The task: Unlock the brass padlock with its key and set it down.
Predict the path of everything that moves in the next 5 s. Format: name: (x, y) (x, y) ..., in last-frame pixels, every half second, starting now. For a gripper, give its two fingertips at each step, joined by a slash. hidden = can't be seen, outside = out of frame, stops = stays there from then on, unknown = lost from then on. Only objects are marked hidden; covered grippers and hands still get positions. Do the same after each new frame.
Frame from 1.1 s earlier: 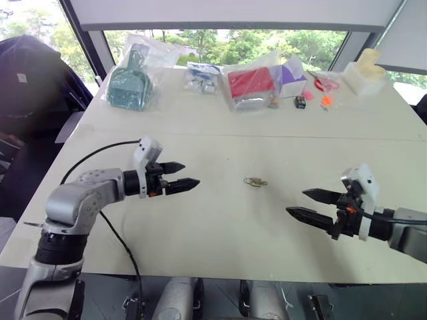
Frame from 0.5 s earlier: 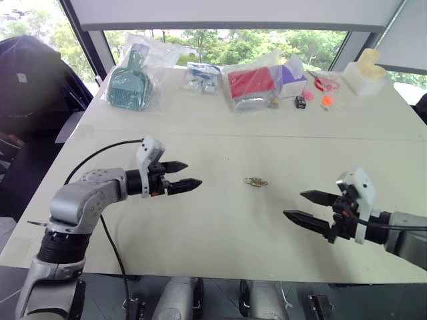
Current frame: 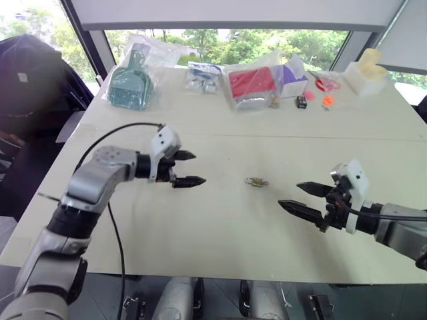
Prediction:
brass padlock: (254, 181) (254, 181) (253, 180) (253, 178) (257, 150) (258, 147) (256, 148) (253, 149) (251, 147) (250, 142) (250, 138)
small metal key: (264, 183) (267, 184) (264, 181) (263, 179) (267, 149) (269, 145) (267, 146) (264, 147) (262, 146) (261, 141) (261, 136)
left gripper: (206, 180)/(197, 157) (266, 186)/(266, 160) (261, 188)/(262, 169) (257, 183)/(258, 173) (262, 155)/(262, 147) (264, 153)/(264, 142) (263, 154)/(262, 143) (260, 155)/(260, 143) (258, 153)/(259, 141) (257, 146)/(259, 135) (257, 141)/(259, 131)
right gripper: (278, 201)/(296, 185) (281, 199)/(304, 187) (279, 196)/(303, 188) (278, 191)/(302, 185) (268, 155)/(286, 154) (264, 149)/(275, 149) (263, 147)/(267, 145) (262, 147)/(264, 144) (262, 146)/(263, 144) (260, 141)/(261, 139) (261, 137)/(265, 136)

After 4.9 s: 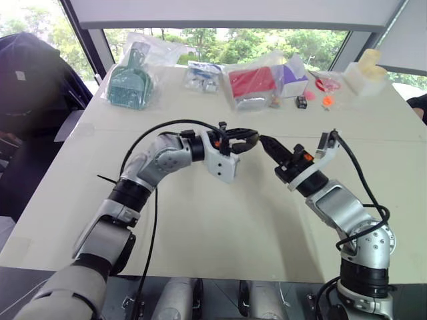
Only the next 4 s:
brass padlock: (250, 140) (252, 131) (255, 139) (254, 142) (259, 139) (258, 139) (251, 142) (249, 148) (256, 152)
small metal key: (260, 137) (265, 129) (268, 137) hidden hidden hidden (266, 145) (264, 151) (272, 154)
left gripper: (256, 142)/(258, 133) (258, 136)/(262, 123) (260, 146)/(265, 132) (259, 153)/(264, 133) (252, 145)/(245, 117) (251, 143)/(244, 111) (251, 143)/(252, 109) (251, 145)/(245, 113) (234, 156)/(225, 129)
right gripper: (260, 138)/(261, 135) (268, 135)/(282, 137) (253, 140)/(270, 136) (252, 145)/(256, 140) (257, 141)/(261, 138) (256, 141)/(259, 138) (249, 146)/(252, 143) (247, 152)/(251, 148) (255, 155)/(258, 151)

